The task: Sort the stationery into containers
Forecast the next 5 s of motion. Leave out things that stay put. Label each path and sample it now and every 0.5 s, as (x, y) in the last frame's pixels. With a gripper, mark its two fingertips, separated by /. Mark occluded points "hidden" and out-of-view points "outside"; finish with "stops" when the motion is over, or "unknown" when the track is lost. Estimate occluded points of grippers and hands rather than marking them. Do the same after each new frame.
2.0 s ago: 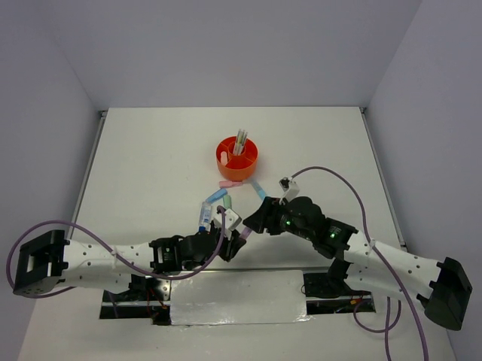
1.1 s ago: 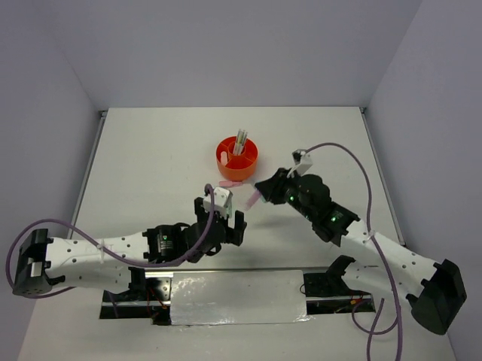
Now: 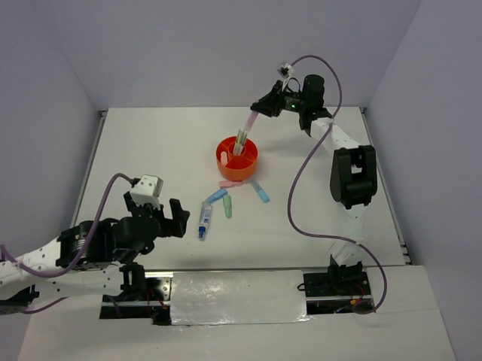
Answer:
purple highlighter: (252, 120) (245, 131) (242, 137) (236, 136) stops
blue highlighter: (259, 190) (259, 190) (259, 190) (259, 190) (259, 190) (259, 190) hidden hidden (234, 199) (226, 205) (223, 208)
robot's left gripper: (161, 206)/(189, 212) (166, 208)/(194, 215) (165, 208)/(193, 215) (165, 208)/(193, 216) (167, 211)/(195, 219) (172, 213)/(199, 222) (173, 214)/(199, 224) (177, 218)/(203, 224) (185, 212)/(209, 207) (200, 198)/(220, 190) (221, 196)/(226, 194)
robot's right gripper: (250, 107)/(251, 105) (238, 120)/(239, 118) (238, 125)/(240, 121) (240, 130)/(245, 123) (251, 163)/(269, 156) (257, 193)/(270, 189) (260, 199)/(267, 197) (258, 207)/(263, 204) (244, 212)/(249, 208) (230, 219)/(234, 214) (226, 218)/(230, 213)

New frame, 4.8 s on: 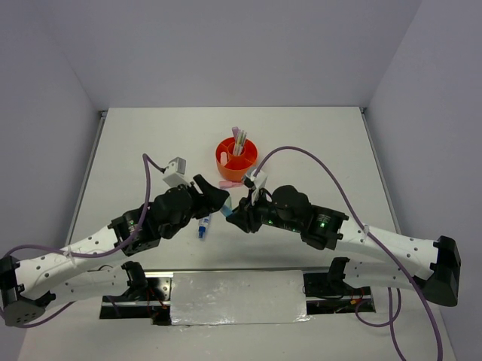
blue highlighter: (222, 206) (224, 210) (221, 211) (219, 210) (225, 203) (236, 195) (242, 222) (247, 240) (248, 243) (244, 228) (252, 204)
robot's left gripper: (214, 197)/(227, 192) (222, 195)/(226, 194) (221, 196)/(223, 196) (222, 194)/(223, 195) (220, 194)/(221, 195) (198, 182)/(214, 191) (219, 208)/(234, 232) (237, 227)/(243, 253) (244, 248)/(244, 253) (242, 236)/(243, 241) (245, 231)/(246, 237)
robot's right gripper: (227, 218)/(231, 212) (222, 225)/(235, 206) (227, 222)/(235, 214) (222, 221)/(225, 214) (223, 218)/(224, 215) (249, 204)/(252, 200) (253, 225)/(255, 220) (261, 244)/(260, 238) (256, 250)/(255, 233) (249, 225)/(253, 205) (244, 217)/(244, 212)

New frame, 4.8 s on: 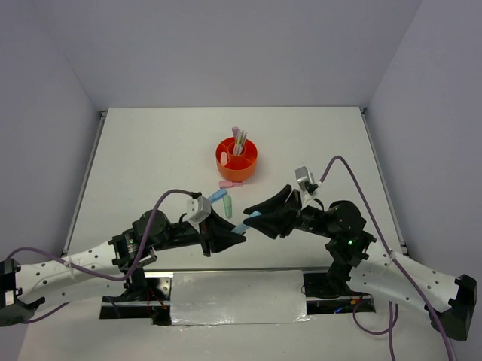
blue highlighter: (246, 224) (264, 167) (273, 121) (253, 127) (246, 135) (246, 139) stops
robot's left gripper: (245, 232)/(246, 238) (222, 203)/(242, 217) (169, 203)/(197, 208) (160, 202)/(187, 209) (165, 202)/(191, 211) (166, 202)/(192, 212) (168, 202)/(194, 211) (147, 198)/(175, 198) (142, 198)/(170, 196) (145, 199)/(174, 197) (147, 198)/(175, 197)
robot's right gripper: (244, 218)/(244, 209) (258, 179)/(261, 176) (273, 110)/(277, 108) (250, 109)/(253, 107) (244, 122)/(246, 120) (238, 130)/(246, 121) (242, 124)/(256, 116) (223, 167)/(246, 161) (224, 209)/(233, 206) stops

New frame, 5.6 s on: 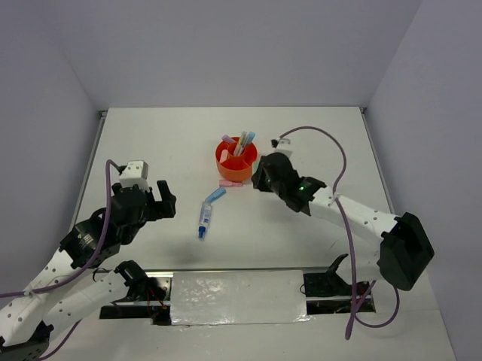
green correction tape: (256, 168) (251, 155) (248, 154) (249, 156) stops
blue correction tape: (216, 196) (216, 196) (216, 196) (216, 196) (216, 196) (216, 196) (216, 196) (216, 196) (216, 196) (217, 197) (226, 201)
robot's left gripper: (147, 197)/(174, 197) (146, 197)/(174, 197) (146, 197)/(174, 197) (146, 197)/(174, 197) (147, 197)/(175, 196) (148, 197)/(176, 196) (198, 196)/(220, 203) (209, 186)/(225, 193) (215, 191)/(224, 195) (218, 191)/(224, 194) (226, 195)/(233, 198)
robot's right gripper: (254, 178)/(259, 179) (251, 149)/(256, 151) (246, 157)/(250, 159) (247, 158)/(251, 160) (241, 154)/(255, 161) (230, 171)/(247, 171) (256, 200)/(274, 201) (277, 204)/(295, 205) stops

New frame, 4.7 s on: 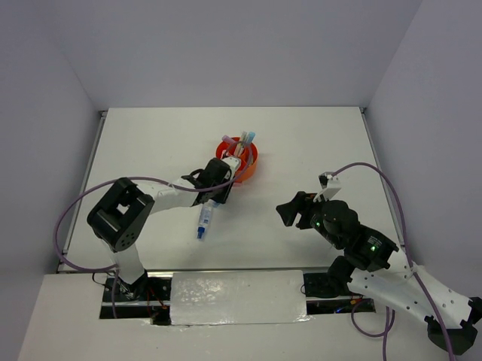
blue correction tape: (218, 199) (231, 202) (244, 206) hidden (264, 181) (261, 169) (254, 146) (251, 154) (250, 158) stops
robot's left gripper: (220, 193)/(227, 196) (231, 195)/(237, 199) (243, 203)/(248, 209) (246, 203)/(251, 209) (237, 196)/(254, 214) (203, 194)/(229, 200) (186, 201)/(213, 205) (189, 201)/(216, 205) (203, 195)/(228, 200) (215, 185)/(240, 188) (220, 181)/(243, 183)
robot's right gripper: (277, 207)/(294, 206) (278, 205)/(295, 205) (267, 197)/(281, 199) (246, 201)/(253, 202) (246, 199)/(248, 199) (261, 148)/(264, 147) (255, 136)/(258, 136) (250, 141)/(258, 140) (253, 138)/(267, 136) (274, 158)/(292, 156) (275, 174)/(291, 169)

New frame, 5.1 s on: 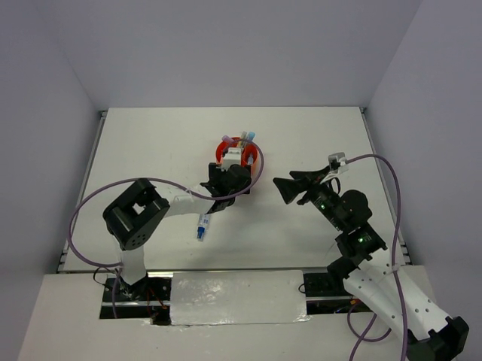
pink correction tape: hidden hidden hidden hidden hidden (258, 198) (257, 198) (259, 207) (248, 213) stops
robot's left gripper: (220, 179)/(243, 180) (219, 181)/(241, 183) (219, 183)/(241, 185) (230, 190)/(252, 195) (239, 195)/(261, 202) (240, 191)/(258, 204) (243, 194)/(259, 206) (251, 205)/(257, 208) (240, 220)/(246, 224) (240, 213)/(246, 218) (239, 209)/(248, 215)
robot's right gripper: (274, 177)/(290, 171) (276, 181)/(291, 173) (278, 183)/(292, 174) (278, 184)/(293, 175) (279, 185)/(294, 177) (282, 186)/(297, 177) (284, 187)/(299, 178) (285, 185)/(303, 176) (281, 180)/(298, 184) (247, 197)/(255, 199) (242, 199)/(244, 199)

